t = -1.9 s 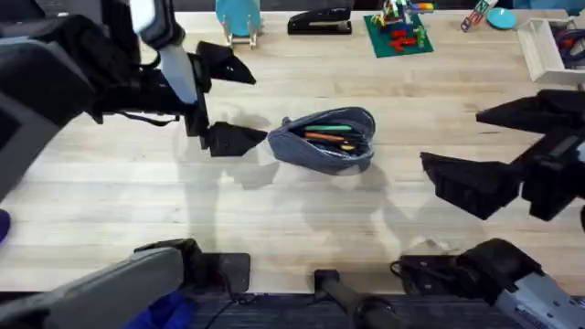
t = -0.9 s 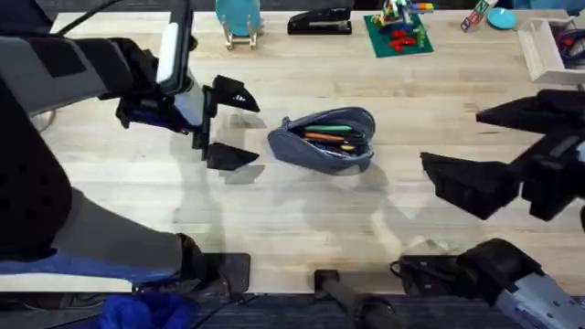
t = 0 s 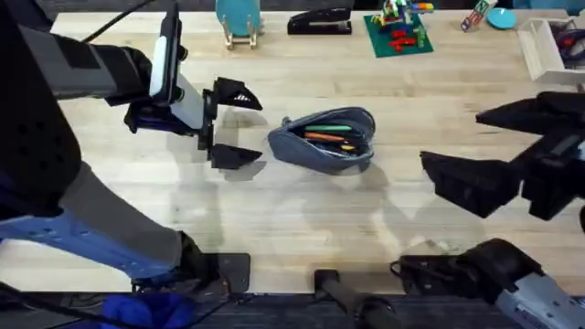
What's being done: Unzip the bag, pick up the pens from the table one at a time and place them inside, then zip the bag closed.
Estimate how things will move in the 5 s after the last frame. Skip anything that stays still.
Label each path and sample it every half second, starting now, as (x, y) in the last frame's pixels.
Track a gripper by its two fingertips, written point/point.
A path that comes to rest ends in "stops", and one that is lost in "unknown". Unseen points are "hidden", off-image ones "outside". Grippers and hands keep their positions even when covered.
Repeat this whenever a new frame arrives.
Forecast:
robot's right gripper: (426, 150)/(478, 117) (398, 123)/(445, 105) (330, 99)/(372, 91) (278, 83)/(323, 76) (274, 88)/(320, 88) (260, 102)/(304, 99) (259, 111)/(302, 107) (261, 121)/(302, 116) (263, 131)/(303, 125) (274, 128)/(294, 125) (280, 128)/(284, 127)

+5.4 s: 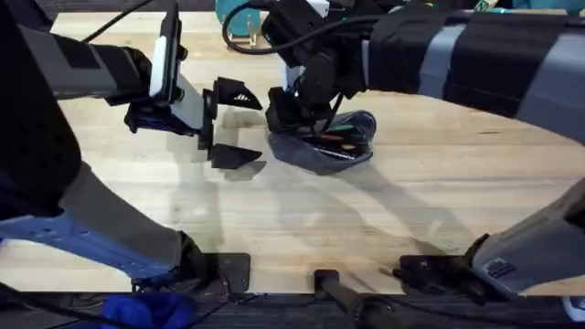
robot's left gripper: (262, 110)/(261, 150) (262, 110)/(261, 150) (262, 110)/(261, 150) (262, 109)/(261, 150) (262, 105)/(263, 145) (278, 102)/(278, 143) (284, 109)/(285, 146) (292, 120)/(291, 139) (292, 129)/(292, 129) stops
robot's right gripper: (282, 128)/(282, 128) (283, 127)/(283, 127) (281, 119)/(281, 119) (281, 119)/(281, 119) (281, 119)/(281, 119) (281, 119)/(281, 119) (281, 119)/(281, 119) (280, 118)/(280, 118) (280, 116)/(281, 116) (286, 119)/(286, 119) (310, 117)/(310, 117)

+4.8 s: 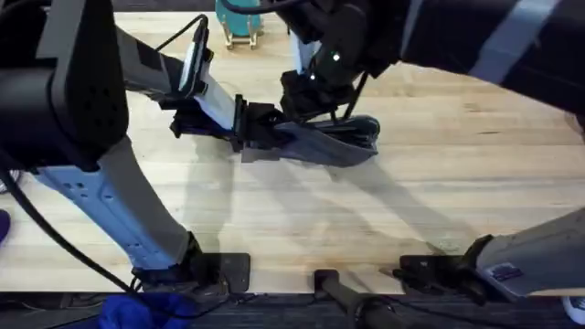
robot's left gripper: (293, 129)/(293, 129) (293, 129)/(293, 129) (293, 129)/(293, 129) (293, 129)/(293, 129) (293, 129)/(293, 129) (293, 129)/(293, 129) (293, 129)/(293, 129) (293, 122)/(292, 136) (292, 111)/(292, 148) (292, 106)/(290, 142) (290, 94)/(284, 137)
robot's right gripper: (301, 116)/(301, 116) (324, 119)/(324, 119) (344, 116)/(345, 116) (363, 116)/(364, 116) (386, 113)/(386, 113) (406, 109)/(406, 109) (390, 110)/(438, 105) (388, 110)/(439, 105) (388, 110)/(439, 104) (388, 110)/(439, 104) (390, 101)/(443, 97)

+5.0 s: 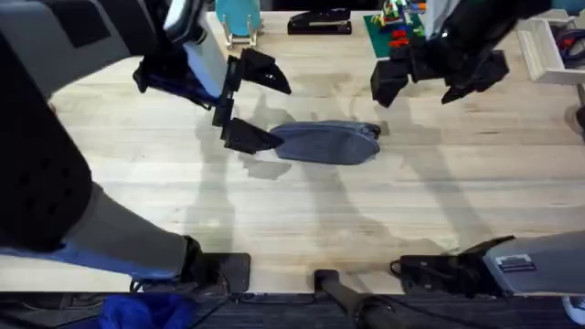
robot's left gripper: (290, 94)/(284, 137) (310, 100)/(303, 140) (316, 101)/(314, 139) (322, 98)/(321, 136) (331, 104)/(328, 141) (331, 121)/(329, 146) (329, 132)/(329, 133) stops
robot's right gripper: (390, 101)/(443, 97) (391, 94)/(446, 95) (413, 100)/(471, 106) (424, 97)/(482, 103) (424, 98)/(482, 102) (424, 98)/(482, 102) (423, 99)/(481, 102) (426, 90)/(475, 102) (432, 95)/(453, 119) (406, 113)/(414, 132) (396, 119)/(401, 139)

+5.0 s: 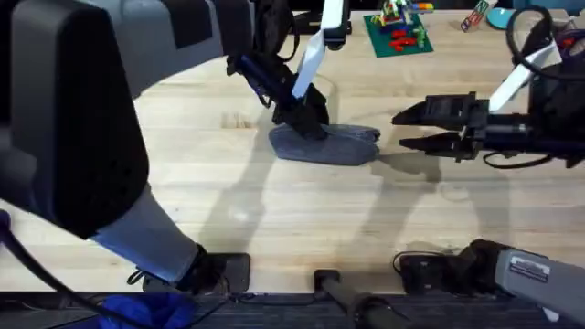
robot's right gripper: (396, 119)/(401, 139) (378, 124)/(384, 140) (364, 122)/(372, 135) (357, 121)/(365, 134) (358, 122)/(360, 134) (360, 127)/(359, 138) (368, 126)/(361, 132) (373, 143)/(365, 141) (364, 160)/(390, 133) (346, 157)/(372, 121) (339, 147)/(365, 112)

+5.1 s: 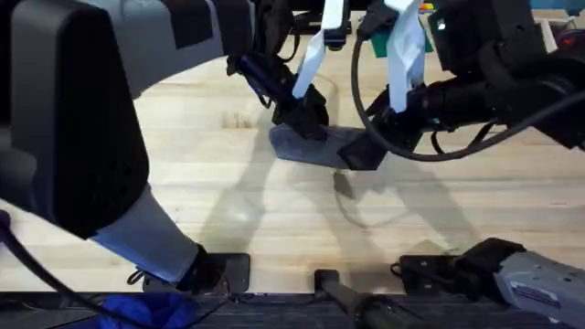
robot's right gripper: (339, 147)/(365, 113) (335, 156)/(360, 119) (337, 153)/(360, 120) (339, 149)/(354, 127) (349, 135)/(349, 135) (354, 137)/(355, 136) (366, 146)/(367, 146) (379, 155)/(379, 155) (397, 157)/(397, 157) (412, 166)/(412, 166) (414, 169)/(418, 169)

